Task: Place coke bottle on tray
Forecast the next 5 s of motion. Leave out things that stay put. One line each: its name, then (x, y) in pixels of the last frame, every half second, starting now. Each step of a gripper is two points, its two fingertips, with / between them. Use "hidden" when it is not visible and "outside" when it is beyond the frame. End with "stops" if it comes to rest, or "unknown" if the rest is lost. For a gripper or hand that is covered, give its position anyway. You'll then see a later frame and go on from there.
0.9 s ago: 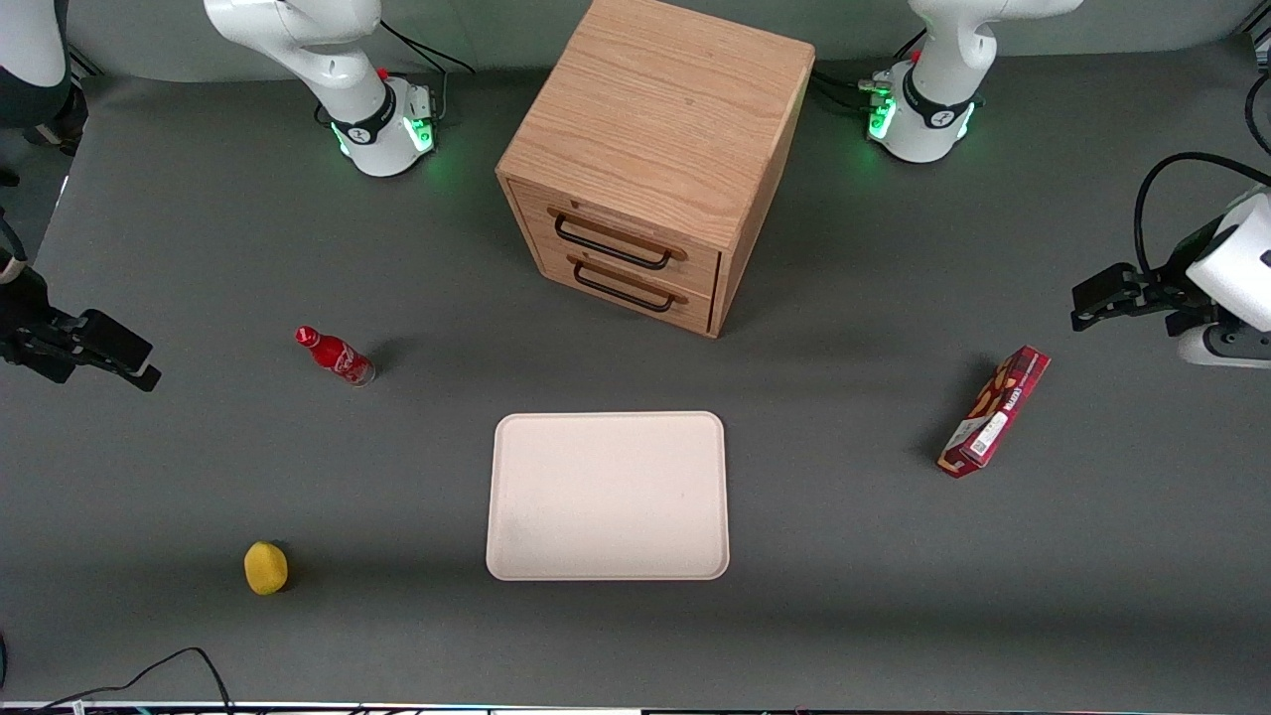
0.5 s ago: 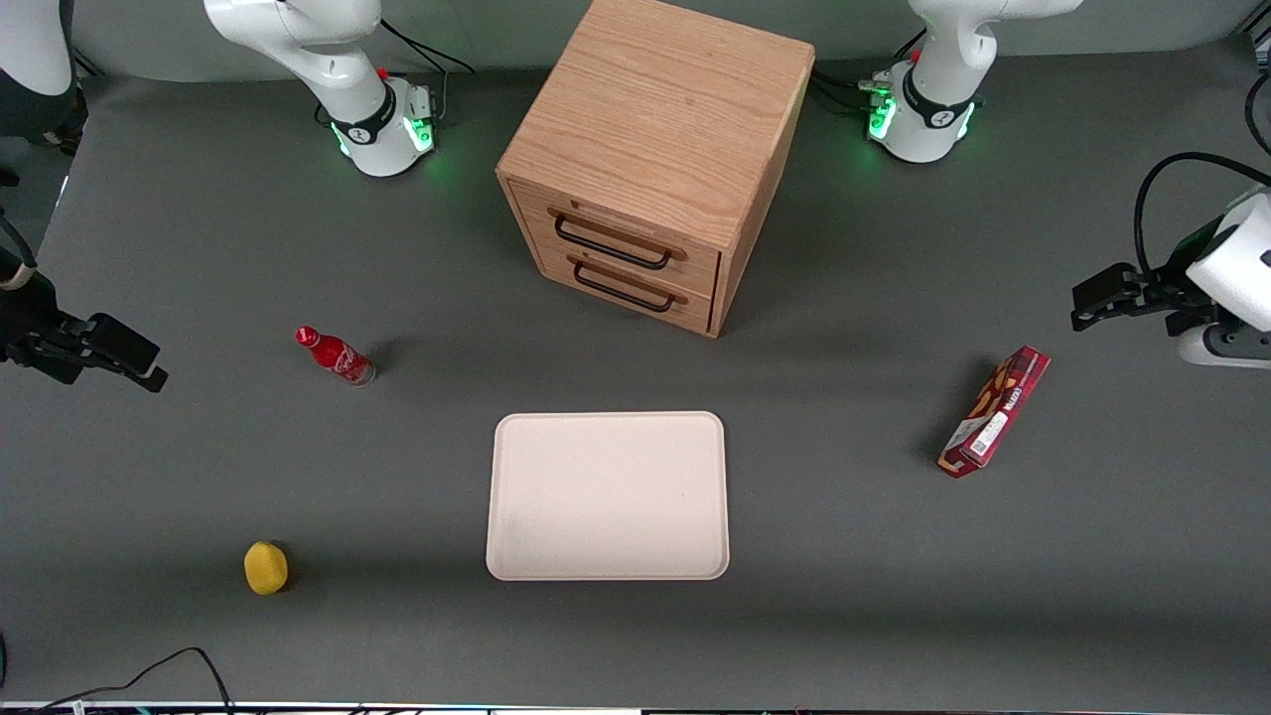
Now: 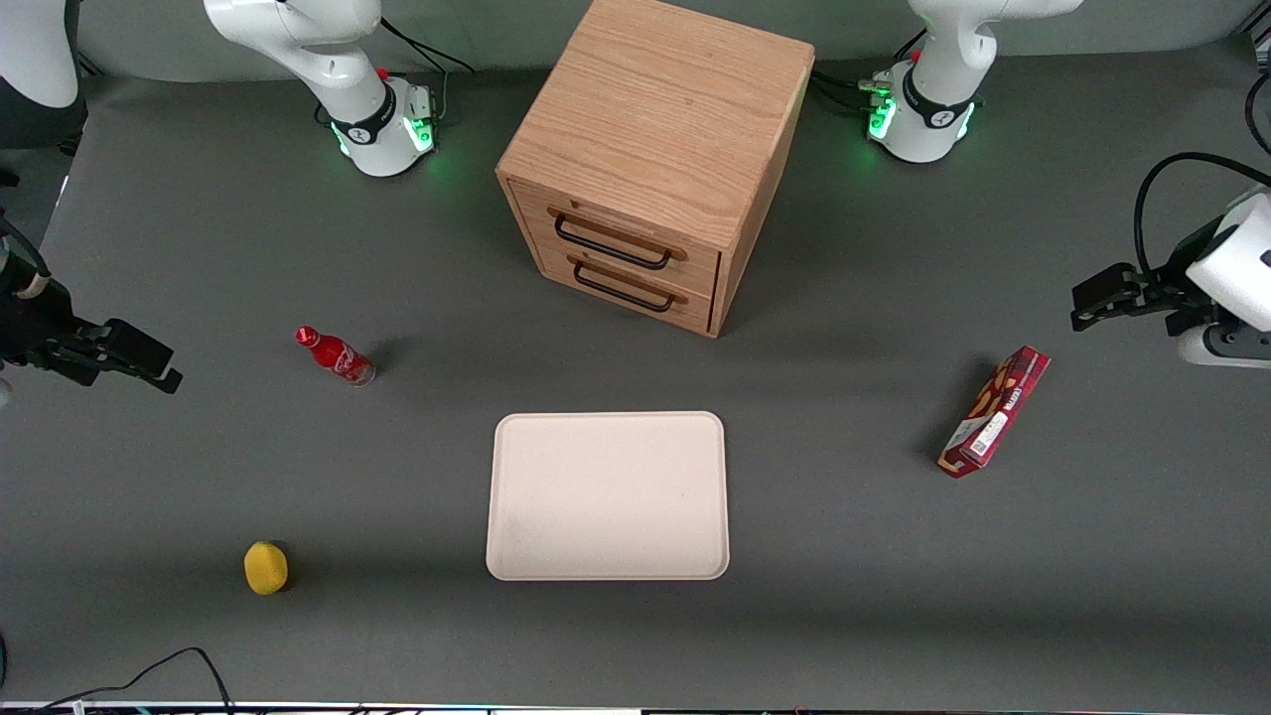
gripper: (100, 379)/(176, 386) (108, 373)/(183, 379) (108, 373)/(183, 379) (140, 373)/(211, 379) (212, 393)/(274, 399) (281, 372)/(339, 373) (270, 359)/(324, 356) (292, 357)/(340, 354) (305, 353)/(338, 352) (309, 346)/(327, 345) (311, 344)/(327, 343)

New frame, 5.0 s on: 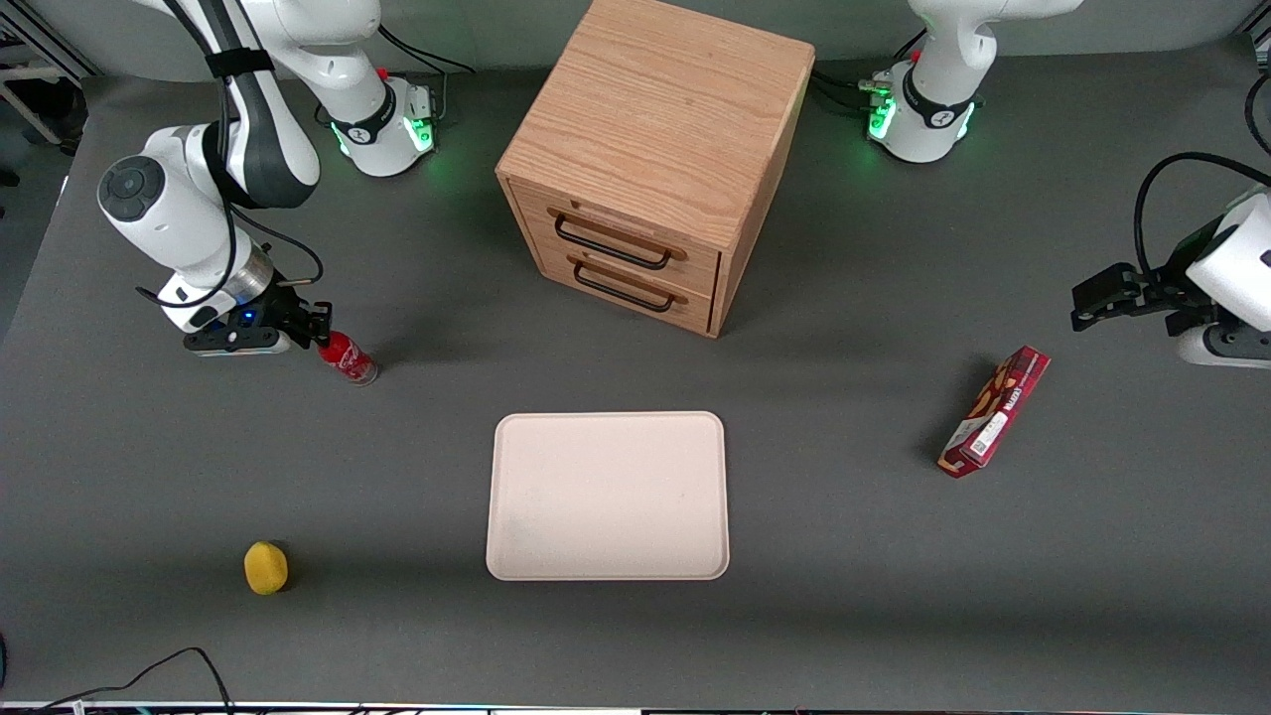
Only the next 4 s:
red coke bottle: (342, 353) (353, 363) (416, 432) (478, 493) (510, 522) stops
gripper: (310, 344)/(327, 343) (315, 358)/(332, 357) (379, 436)/(398, 436) (446, 497)/(465, 498) (483, 521)/(501, 523) (472, 528)/(513, 533) (372, 517)/(438, 525) (283, 450)/(349, 460) (148, 360)/(213, 376)

